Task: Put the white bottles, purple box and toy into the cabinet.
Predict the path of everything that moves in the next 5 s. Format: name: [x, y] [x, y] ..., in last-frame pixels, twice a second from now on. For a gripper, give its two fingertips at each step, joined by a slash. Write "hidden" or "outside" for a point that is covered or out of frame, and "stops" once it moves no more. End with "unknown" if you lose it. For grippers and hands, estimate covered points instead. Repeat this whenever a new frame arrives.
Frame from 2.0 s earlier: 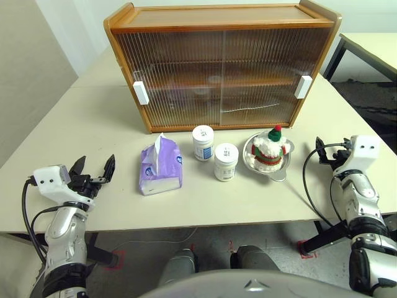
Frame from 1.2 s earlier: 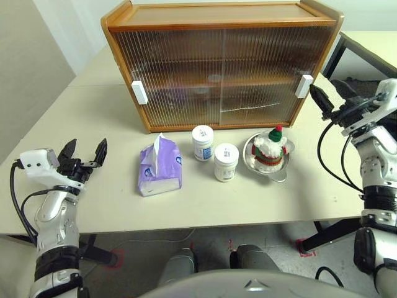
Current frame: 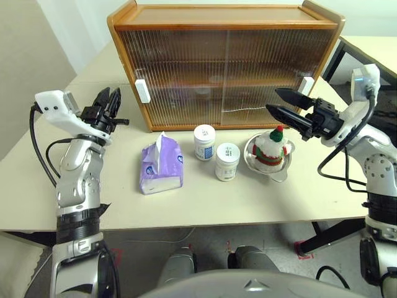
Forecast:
ribbed glass sliding door with white handle: [180, 76] [179, 77] [179, 77] [183, 77] [198, 77] [223, 77] [248, 76] [252, 76] [254, 75] stops
left gripper: [109, 87]/[119, 88] [124, 93]/[129, 93] [133, 94]/[136, 94] [138, 92]/[141, 92] [153, 91]/[156, 92] [178, 87]/[181, 88] [202, 84]/[205, 86] [206, 82]/[209, 84] [199, 77]/[202, 79] [171, 74]/[179, 78] [126, 93]/[151, 103]

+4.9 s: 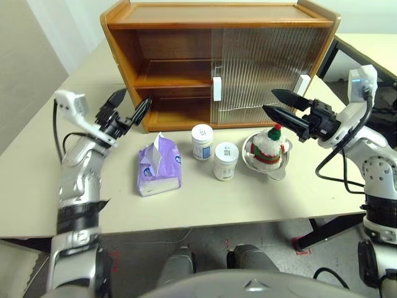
purple tissue pack: [159, 168] [159, 168] [158, 168] [158, 168] [158, 168] [158, 168] [160, 169] [147, 142] [156, 101] [161, 65] [167, 60]
left gripper: [126, 88]/[151, 97] [128, 115]/[152, 126] [129, 142]/[153, 154] [133, 161]/[156, 173] [137, 166]/[160, 175] [138, 170]/[159, 180] [142, 173]/[150, 177] [127, 145]/[131, 148] [136, 106]/[140, 108] [142, 70]/[147, 72] [142, 58]/[156, 57]
right gripper: [262, 106]/[271, 91] [260, 107]/[269, 92] [258, 108]/[267, 93] [258, 108]/[266, 93] [258, 109]/[266, 93] [258, 108]/[266, 93] [258, 106]/[266, 91] [255, 105]/[264, 90] [252, 106]/[260, 91] stops

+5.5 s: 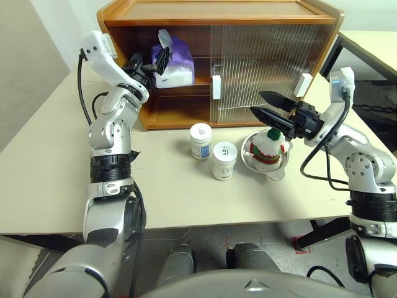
ribbed glass sliding door with white handle: [256, 73] [256, 73] [255, 73] [255, 73] [253, 73] [251, 72] [250, 71] [247, 71] [245, 71] stops
purple tissue pack: [173, 63] [175, 62] [173, 63] [171, 59] [169, 57] [167, 57] [165, 57] [163, 57] [160, 58] stops
left gripper: [140, 52]/[167, 47] [159, 66]/[181, 69] [175, 75]/[182, 77] [169, 76]/[173, 77] [168, 72]/[174, 74] [166, 71]/[187, 82] [166, 135]/[180, 155] [172, 140]/[187, 158] [180, 137]/[195, 154] [184, 136]/[200, 153] [186, 137]/[202, 151]
right gripper: [250, 108]/[259, 92] [251, 106]/[260, 91] [252, 106]/[262, 90] [253, 105]/[263, 90] [255, 104]/[265, 88] [255, 103]/[264, 88] [254, 102]/[264, 87] [256, 103]/[265, 87] stops

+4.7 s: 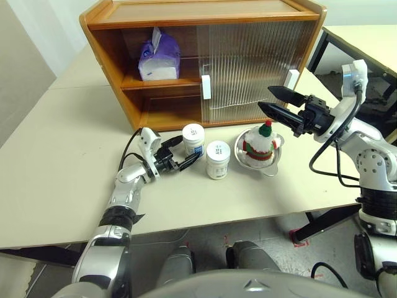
ribbed glass sliding door with white handle: [244, 71] [243, 71] [243, 71] [244, 71] [244, 70] [243, 70] [236, 70] [226, 70] [226, 69] [233, 69] [247, 69]
purple tissue pack: [159, 58] [158, 58] [158, 58] [159, 58] [159, 58] [158, 58] [149, 59] [136, 60] [137, 61] [146, 59] [161, 56]
white bottle with blue label: [194, 142] [193, 141] [179, 125] [172, 112] [169, 108] [168, 105] [168, 105] [167, 106] [167, 106] [173, 104] [185, 102]
white bottle: [218, 160] [217, 160] [217, 160] [218, 159] [218, 159] [219, 159] [214, 159] [206, 160] [207, 159] [212, 159] [222, 159]
left gripper: [185, 136]/[201, 153] [187, 138]/[203, 150] [173, 125]/[190, 133] [164, 113]/[183, 117] [159, 109]/[179, 111] [159, 106]/[178, 108] [157, 106]/[180, 107] [154, 105]/[180, 106] [150, 104]/[177, 105] [150, 110]/[172, 110] [148, 110]/[160, 110]

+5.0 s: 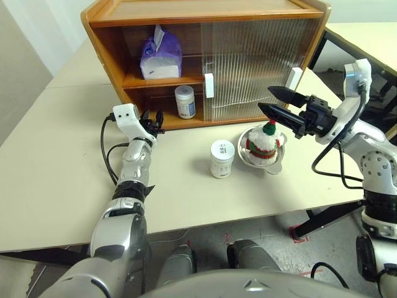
ribbed glass sliding door with white handle: [247, 69] [248, 69] [247, 69] [243, 69] [239, 68] [240, 69] [245, 69] [246, 67] [245, 67] [240, 66] [238, 66]
purple tissue pack: [161, 56] [162, 56] [162, 56] [157, 57] [152, 58] [152, 58] [158, 56] [158, 55] [158, 54] [153, 55] [150, 56]
white bottle with blue label: [185, 102] [186, 102] [187, 102] [187, 102] [189, 101] [190, 102] [195, 101] [195, 100] [195, 99] [191, 99] [189, 99]
white bottle: [222, 159] [223, 159] [223, 159] [220, 159] [216, 159] [217, 159] [221, 159] [220, 159] [220, 158] [217, 157] [211, 155]
left gripper: [148, 110]/[160, 110] [161, 108]/[166, 109] [170, 106]/[173, 107] [175, 106]/[178, 106] [175, 108]/[179, 109] [165, 114]/[176, 119] [169, 129]/[186, 143] [193, 145]/[204, 168] [208, 149]/[216, 173] [212, 151]/[222, 173] [207, 150]/[218, 168]

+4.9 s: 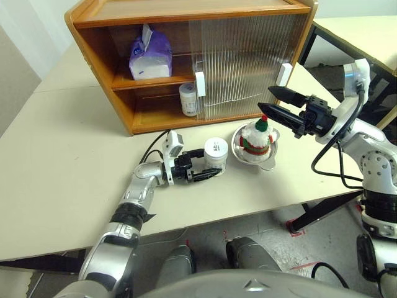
ribbed glass sliding door with white handle: [238, 66] [236, 66] [238, 66] [240, 66] [235, 66] [230, 65] [226, 65] [225, 65] [229, 65] [237, 66] [245, 66]
purple tissue pack: [151, 56] [148, 56] [150, 56] [154, 56] [148, 57] [142, 58] [136, 59] [135, 59] [139, 58] [150, 57] [160, 55]
white bottle with blue label: [189, 99] [187, 100] [189, 99] [191, 99] [187, 99] [182, 100] [177, 101] [177, 101] [180, 100] [188, 99] [196, 98]
white bottle: [215, 156] [194, 150] [162, 114] [158, 107] [159, 106] [160, 104] [157, 103] [153, 104] [155, 104] [163, 102] [170, 100]
left gripper: [212, 151]/[222, 169] [187, 146]/[202, 161] [155, 115]/[174, 120] [150, 109]/[169, 111] [150, 107]/[170, 109] [151, 106]/[171, 107] [148, 105]/[168, 106] [142, 105]/[165, 106] [152, 104]/[177, 106] [179, 103]/[201, 108] [207, 101]/[225, 110]
right gripper: [257, 104]/[267, 88] [257, 103]/[267, 88] [257, 102]/[267, 86] [257, 102]/[267, 86] [260, 103]/[270, 86] [263, 103]/[273, 87] [264, 104]/[275, 88] [264, 104]/[275, 87] [263, 104]/[273, 87] [260, 104]/[270, 88] [257, 104]/[267, 89]

